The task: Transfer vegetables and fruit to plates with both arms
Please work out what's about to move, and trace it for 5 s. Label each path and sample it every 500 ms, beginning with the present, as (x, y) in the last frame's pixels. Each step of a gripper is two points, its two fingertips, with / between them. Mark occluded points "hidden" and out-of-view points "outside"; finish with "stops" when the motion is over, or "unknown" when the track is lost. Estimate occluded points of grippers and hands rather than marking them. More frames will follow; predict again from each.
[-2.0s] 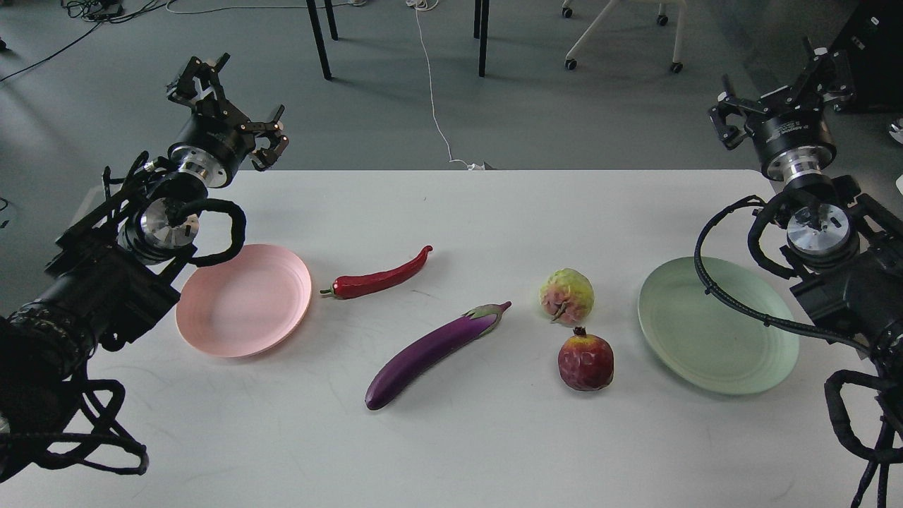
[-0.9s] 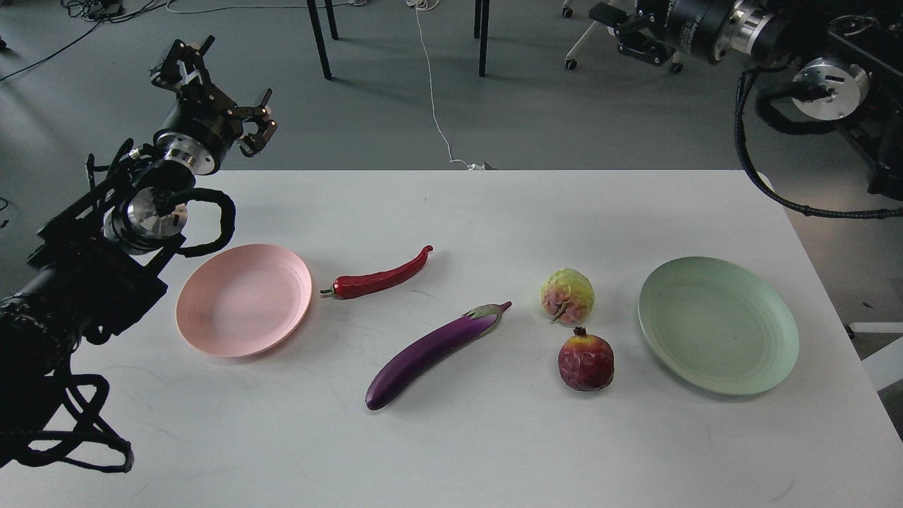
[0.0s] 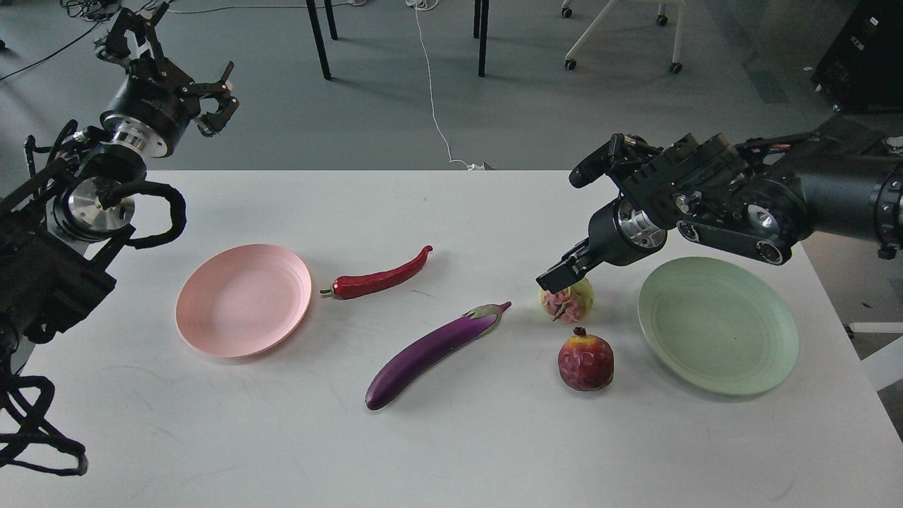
yellow-green fruit with pink blush: (567, 296) (564, 299) (609, 248) (684, 261) (736, 284) (743, 294) (739, 297) stops
red pomegranate: (586, 361) (586, 361) (586, 361) (586, 361) (586, 361) (586, 361) (586, 361) (580, 352) (656, 271) (734, 342) (736, 351)
robot's left gripper: (161, 7)/(222, 60) (170, 20)/(229, 71) (162, 19)/(222, 71) (156, 19)/(217, 71) (154, 18)/(215, 71) (157, 18)/(217, 70) (153, 28)/(213, 80) (152, 31)/(212, 82) (128, 24)/(190, 76) (138, 26)/(198, 79) (160, 19)/(216, 76)
robot's right gripper: (548, 283)/(583, 253) (557, 305)/(580, 285) (571, 238)/(594, 222) (710, 266)/(737, 250) (727, 297)/(772, 272) (610, 266)/(648, 237) (576, 357)/(605, 329) (575, 357)/(592, 340) (650, 279)/(670, 260) (728, 360)/(763, 328) (688, 281)/(729, 256)

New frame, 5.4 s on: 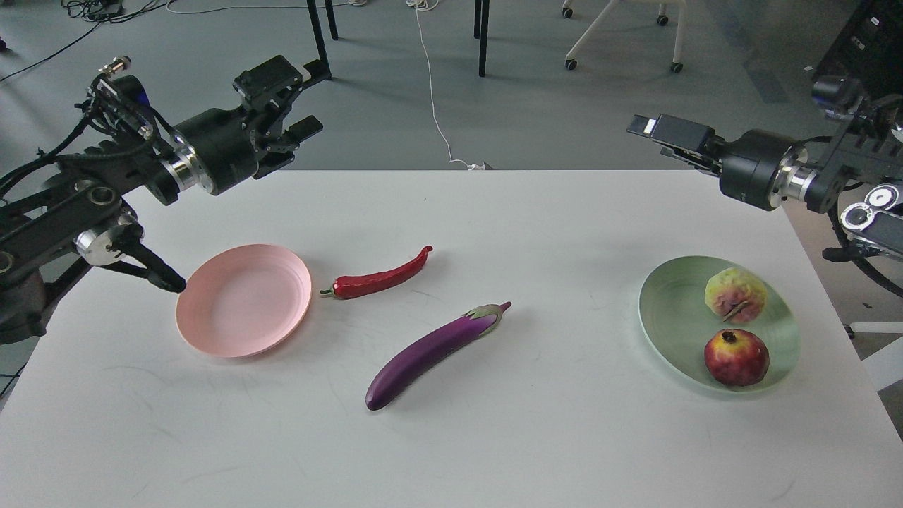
purple eggplant: (432, 351) (432, 351) (432, 351) (427, 347) (417, 328) (293, 305) (209, 294) stops
red chili pepper: (378, 279) (378, 279) (378, 279) (378, 279) (378, 279) (378, 279) (378, 279) (378, 279) (378, 279) (377, 281) (405, 238)
robot's left gripper: (310, 61)/(307, 113) (440, 179)/(405, 189) (484, 310)/(451, 272) (456, 340)/(439, 311) (425, 320)/(422, 315) (268, 245)/(261, 241) (226, 280)/(194, 269) (317, 224)/(288, 210) (398, 270)/(379, 249) (391, 278)/(381, 267) (423, 242)/(419, 239)
robot's right gripper: (635, 132)/(667, 151) (649, 4)/(642, 59) (774, 32)/(713, 84) (840, 103)/(770, 141) (837, 97)/(767, 135) (839, 87)/(768, 126) stops

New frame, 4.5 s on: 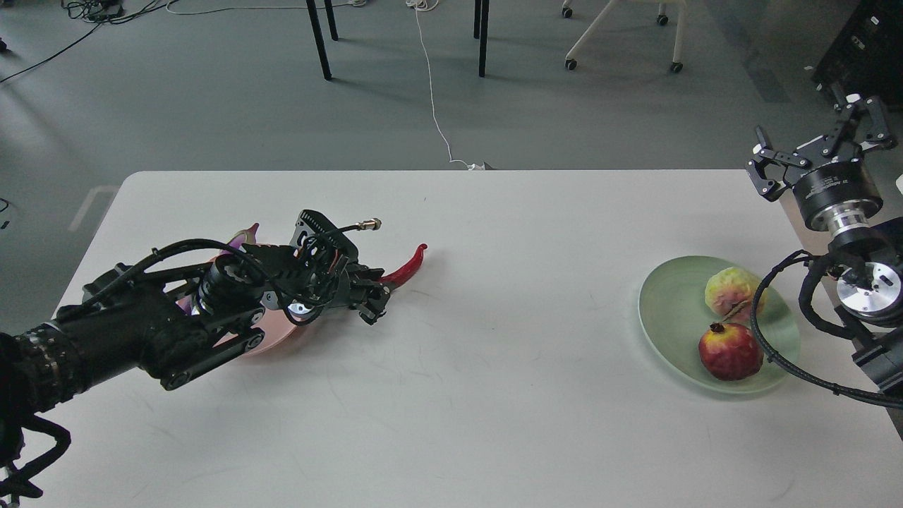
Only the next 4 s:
red chili pepper: (377, 281) (408, 234) (262, 269) (275, 305) stops
robot's left gripper: (390, 280)/(380, 269) (424, 232)/(420, 229) (269, 262)/(262, 258) (268, 283)/(236, 266) (307, 142)/(275, 168) (249, 32)/(281, 92) (202, 55)/(254, 103) stops
robot's right gripper: (838, 85)/(767, 124) (840, 84)/(768, 123) (838, 87)/(766, 126) (840, 83)/(768, 123) (861, 70)/(784, 109) (861, 55)/(782, 94) (837, 62)/(760, 96) (840, 72)/(764, 107) (883, 18)/(798, 61)

